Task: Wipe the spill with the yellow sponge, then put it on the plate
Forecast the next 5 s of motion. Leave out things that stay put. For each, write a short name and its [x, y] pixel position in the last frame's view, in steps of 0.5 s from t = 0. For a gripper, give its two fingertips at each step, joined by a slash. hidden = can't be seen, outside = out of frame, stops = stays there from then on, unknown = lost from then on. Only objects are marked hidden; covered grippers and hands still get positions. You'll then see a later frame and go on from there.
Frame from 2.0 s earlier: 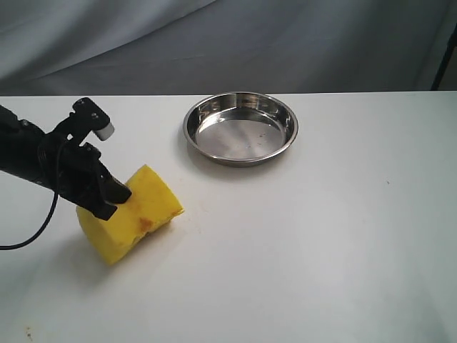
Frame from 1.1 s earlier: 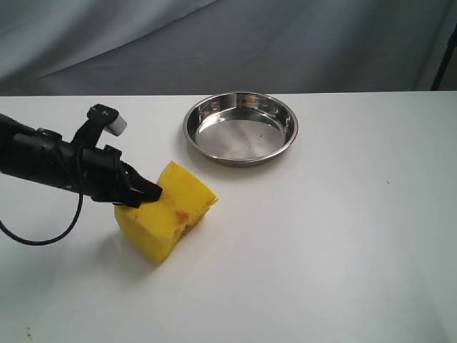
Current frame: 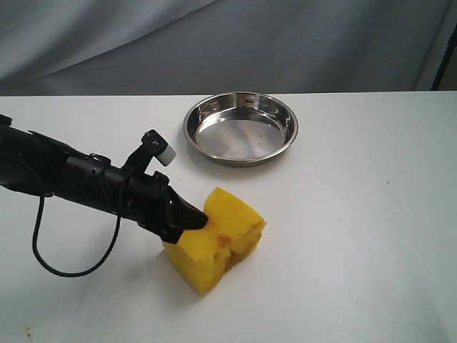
yellow sponge: [214, 239] [175, 196] [159, 169] [182, 126] [212, 97] [227, 96] [232, 114] [235, 125] stops
robot's left gripper: [205, 223]/[205, 224] [163, 198]/[164, 199] [155, 149]/[156, 150] [178, 110]/[179, 111] [208, 63]/[208, 63] [227, 86]/[228, 86] [233, 97]/[250, 112] [212, 45]/[238, 58] [178, 65]/[179, 66] [104, 27]/[104, 27] outside

